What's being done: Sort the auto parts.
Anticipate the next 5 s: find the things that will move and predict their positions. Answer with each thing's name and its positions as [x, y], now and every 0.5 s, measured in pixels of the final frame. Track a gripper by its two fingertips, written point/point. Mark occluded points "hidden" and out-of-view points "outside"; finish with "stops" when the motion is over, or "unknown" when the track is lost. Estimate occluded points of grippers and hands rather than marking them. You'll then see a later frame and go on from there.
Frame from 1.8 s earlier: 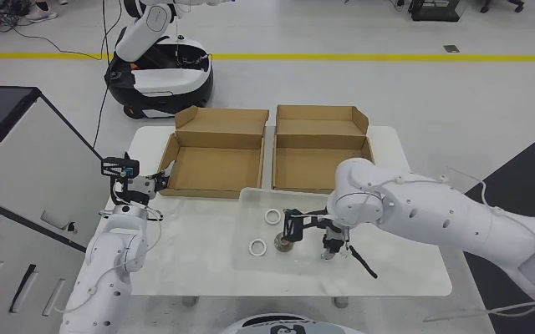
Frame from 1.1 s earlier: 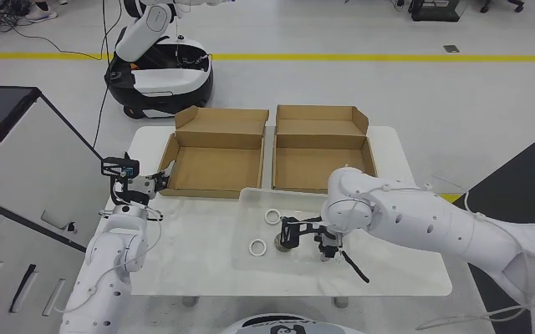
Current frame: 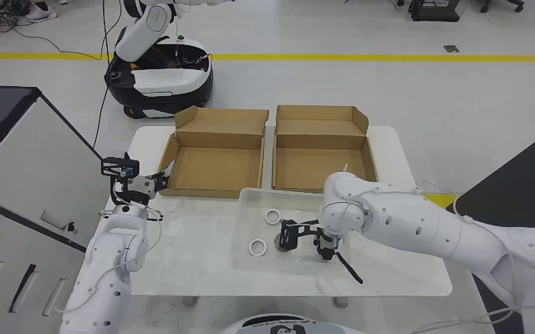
silver hex bolt: [324, 256] [324, 256] [324, 256] [324, 251] [326, 237] [326, 228] [324, 221] [319, 223] [320, 224] [321, 218] [322, 217]
robot's right gripper: [324, 264]/[324, 241] [324, 262]/[324, 244] [323, 255]/[323, 254] [324, 249]/[324, 249] [328, 237]/[328, 236] [329, 227]/[329, 226] [326, 219]/[326, 218] [319, 222]/[319, 221] [320, 223]/[320, 223] [320, 217]/[320, 216] [322, 217]/[321, 216]

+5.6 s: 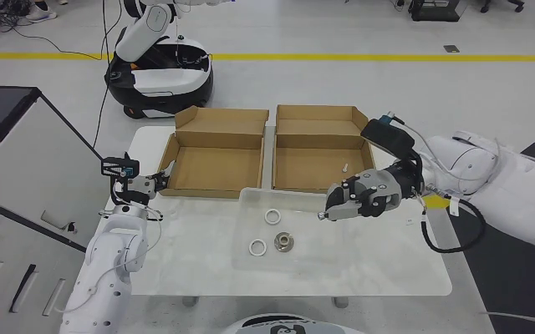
silver hex bolt: [323, 215] [325, 214] [327, 212] [346, 201] [391, 174] [436, 148] [439, 155] [431, 171] [422, 184] [414, 185] [398, 178]
robot's right gripper: [323, 213]/[322, 213] [323, 213]/[322, 213] [322, 212]/[321, 212] [336, 206]/[335, 206] [359, 187]/[358, 187] [435, 139]/[433, 139] [414, 172]/[413, 172] [376, 189]/[375, 188] [430, 181]/[428, 181] [412, 183]/[410, 183] [406, 184]/[404, 184]

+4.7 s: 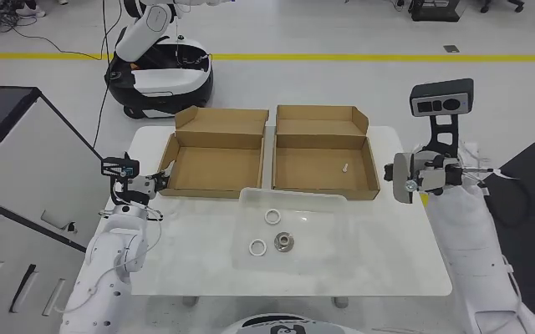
silver hex bolt: [411, 185] [388, 172] [366, 160] [350, 146] [338, 139] hidden hidden hidden hidden hidden hidden
robot's right gripper: [406, 184]/[404, 184] [406, 184]/[404, 184] [368, 166]/[367, 165] [349, 146]/[349, 146] [339, 136]/[340, 136] [335, 137]/[335, 137] [334, 141]/[335, 141] [332, 158]/[333, 158] [335, 162]/[336, 162] stops

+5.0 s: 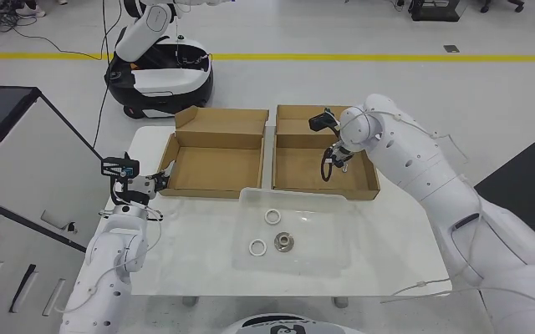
robot's right gripper: [332, 163]/[333, 163] [332, 163]/[333, 163] [332, 163]/[333, 163] [334, 164]/[335, 164] [334, 171]/[334, 170] [333, 173]/[333, 173] [317, 173]/[348, 163] [313, 165]/[349, 152] [325, 173]/[352, 156] [334, 187]/[350, 166] [345, 198]/[353, 173]

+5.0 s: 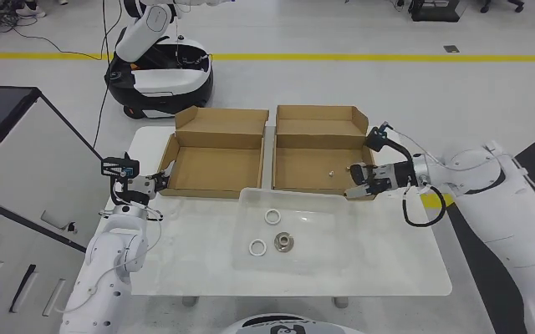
robot's left gripper: [124, 156]/[178, 163] [124, 156]/[177, 163] [124, 156]/[178, 163] [124, 156]/[178, 163] [147, 140]/[200, 162] [189, 128]/[229, 172] [225, 145]/[251, 199] [229, 148]/[254, 203] [238, 154]/[257, 211] [265, 168]/[277, 226] [270, 188]/[271, 245]
robot's right gripper: [345, 198]/[353, 173] [352, 193]/[352, 173] [389, 179]/[373, 171] [393, 181]/[375, 174] stops

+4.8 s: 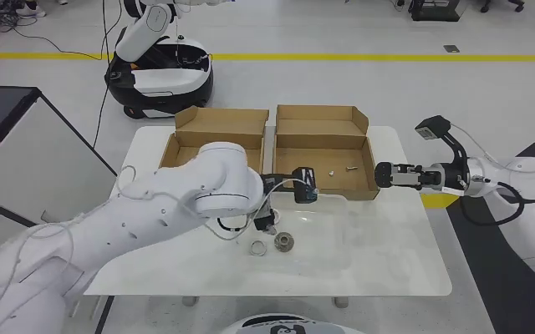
robot's left gripper: [268, 179]/[272, 238] [274, 196]/[273, 251] [277, 202]/[281, 253] [278, 203]/[284, 254] [277, 211]/[284, 260] [279, 213]/[288, 261] [278, 217]/[286, 265] [280, 219]/[286, 264] [280, 229]/[284, 255] [281, 229]/[283, 250] [281, 233]/[283, 250]

